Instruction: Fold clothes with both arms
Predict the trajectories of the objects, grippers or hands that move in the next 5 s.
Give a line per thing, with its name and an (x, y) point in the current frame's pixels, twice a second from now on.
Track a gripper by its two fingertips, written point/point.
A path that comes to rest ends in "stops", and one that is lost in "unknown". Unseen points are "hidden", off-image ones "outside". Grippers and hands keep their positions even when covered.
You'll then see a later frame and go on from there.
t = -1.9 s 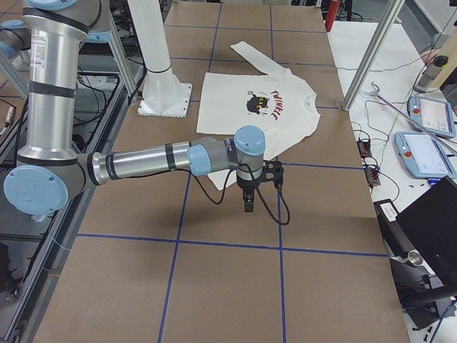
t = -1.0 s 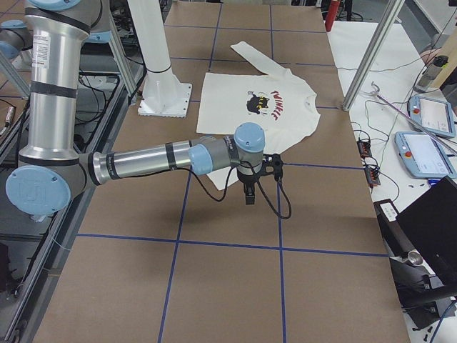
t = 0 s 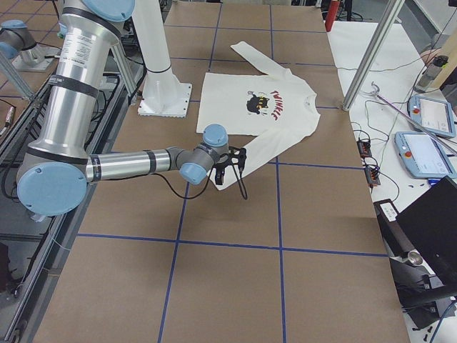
robot's left gripper: outside outside outside outside outside outside outside outside (260, 1)/(258, 6) (254, 18)/(253, 24) (248, 32)/(247, 37)
robot's right gripper: (224, 163)/(222, 182) (222, 175)/(217, 192) (221, 181)/(217, 194) (221, 183)/(220, 185) (228, 159)/(228, 159) (256, 108)/(255, 109) (270, 65)/(270, 65) (258, 55)/(258, 55) (259, 47)/(254, 58) (265, 48)/(259, 63) (269, 57)/(262, 73)

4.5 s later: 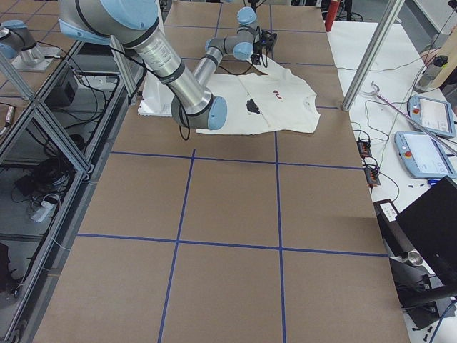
robot's left gripper: (254, 19)/(253, 24) (247, 32)/(247, 37) (245, 38)/(244, 43) (243, 41)/(242, 45) (243, 44)/(242, 45) (242, 45)/(242, 45) (259, 52)/(259, 52) (278, 85)/(278, 85) (272, 112)/(272, 112) (266, 120)/(266, 120) (264, 120)/(265, 121)
robot's right gripper: (266, 49)/(259, 63) (268, 58)/(262, 73) (267, 61)/(260, 77) (267, 62)/(260, 78) (267, 61)/(260, 77) (266, 60)/(259, 77) (269, 65)/(261, 83) (277, 74)/(269, 92) (279, 78)/(270, 96) stops

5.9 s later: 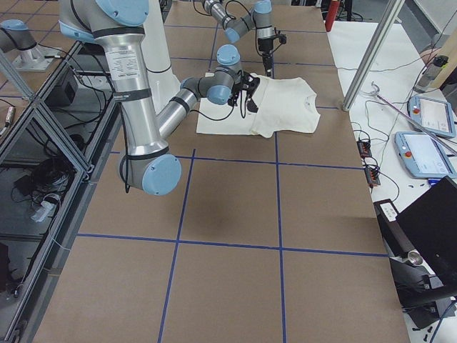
robot's left gripper: (267, 77)/(269, 79) (259, 61)/(260, 63) (257, 60)/(259, 62) (257, 60)/(259, 63) (257, 59)/(259, 62) (252, 56)/(255, 59) (224, 61)/(228, 65) (213, 69)/(217, 75) (209, 72)/(212, 78) (207, 73)/(209, 78) (205, 73)/(207, 77)
robot's right gripper: (247, 89)/(238, 104) (219, 110)/(211, 123) (205, 120)/(197, 132) (203, 125)/(197, 134) (199, 131)/(199, 132) (200, 126)/(199, 127) (201, 123)/(201, 124) stops

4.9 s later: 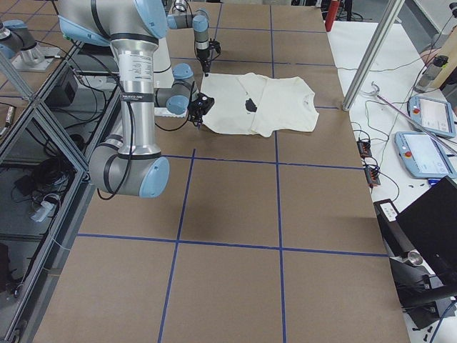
white long-sleeved shirt: (257, 104) (257, 104) (256, 104) (254, 103) (252, 102) (261, 103) (267, 103) (272, 104) (277, 104) stops
robot's left gripper: (205, 73)/(207, 77) (204, 73)/(206, 77) (203, 76)/(203, 76) (201, 69)/(201, 69) (202, 65)/(202, 65) (229, 60)/(229, 60) (256, 61)/(257, 61) (272, 69)/(272, 69) (284, 69)/(284, 69) (287, 70)/(287, 70) (287, 69)/(289, 71)
robot's right gripper: (201, 122)/(201, 123) (201, 122)/(201, 122) (201, 122)/(201, 122) (196, 119)/(196, 119) (195, 114)/(195, 115) (223, 110)/(222, 111) (266, 118)/(266, 118) (286, 125)/(285, 125) (292, 128)/(292, 129) (293, 129)/(293, 130) (295, 125)/(293, 128)

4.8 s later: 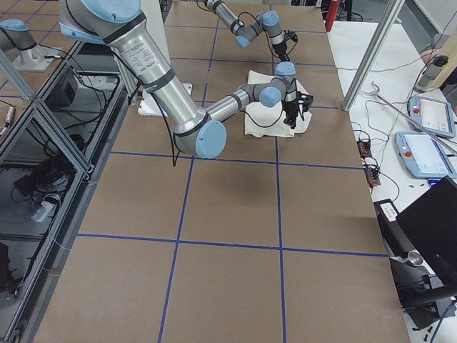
white long-sleeved shirt: (277, 104) (277, 104) (277, 104) (277, 104) (277, 104) (277, 104) (272, 106) (248, 114) (218, 117) stops
robot's left gripper: (287, 70)/(288, 71) (287, 67)/(290, 69) (285, 62)/(288, 64) (286, 61)/(288, 63) (286, 60)/(289, 62) (287, 59)/(290, 61) (288, 57)/(290, 59) (288, 57)/(290, 58) (284, 59)/(286, 60) (266, 62)/(269, 63) (238, 77)/(242, 78)
robot's right gripper: (294, 127)/(293, 128) (287, 119)/(284, 125) (257, 125)/(252, 132) (249, 125)/(243, 132) (252, 126)/(246, 133) (250, 129)/(247, 132) (244, 126)/(244, 126) (201, 106)/(201, 106) (181, 102)/(178, 104) (205, 95)/(194, 107) (234, 87)/(222, 101)

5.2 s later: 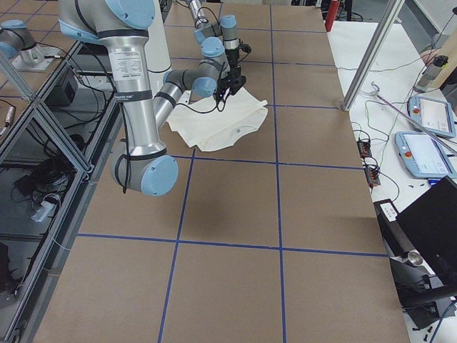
white long-sleeved shirt: (218, 117) (228, 113) (239, 108) (249, 104) (256, 103) (264, 102) (269, 101) stops
robot's left gripper: (235, 81)/(238, 83) (234, 85)/(237, 87) (249, 79)/(250, 80) (282, 78)/(282, 78) (303, 76)/(303, 76) (296, 66)/(299, 67) (291, 61)/(294, 62) stops
robot's right gripper: (236, 88)/(224, 101) (236, 88)/(224, 101) (237, 87)/(225, 101) (239, 82)/(228, 96) (241, 78)/(230, 92) (234, 85)/(226, 99) (231, 91)/(229, 103) (230, 96)/(232, 105) (229, 103)/(232, 110) (227, 115)/(231, 123) (228, 112)/(232, 120)

